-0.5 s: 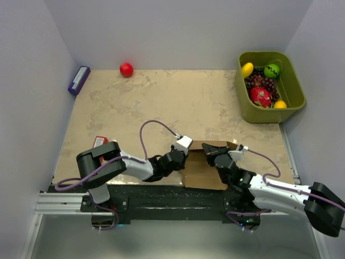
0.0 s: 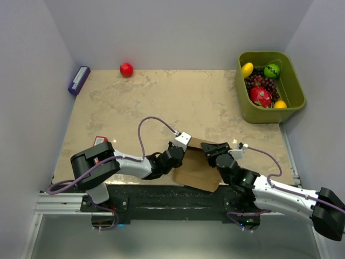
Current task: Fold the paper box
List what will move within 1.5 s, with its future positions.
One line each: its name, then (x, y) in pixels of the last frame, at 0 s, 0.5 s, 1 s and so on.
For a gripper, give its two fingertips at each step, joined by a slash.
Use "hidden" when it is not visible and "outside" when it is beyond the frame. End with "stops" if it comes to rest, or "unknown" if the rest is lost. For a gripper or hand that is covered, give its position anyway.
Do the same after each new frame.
brown cardboard box: (199, 164) (195, 161) (190, 158) (188, 161)
robot's left gripper: (182, 148)/(183, 149) (175, 144)/(176, 144) (174, 142)/(175, 143) (172, 145)/(173, 145)
robot's right gripper: (202, 143)/(204, 149) (201, 137)/(207, 147) (207, 137)/(218, 144) (209, 146)/(224, 150)

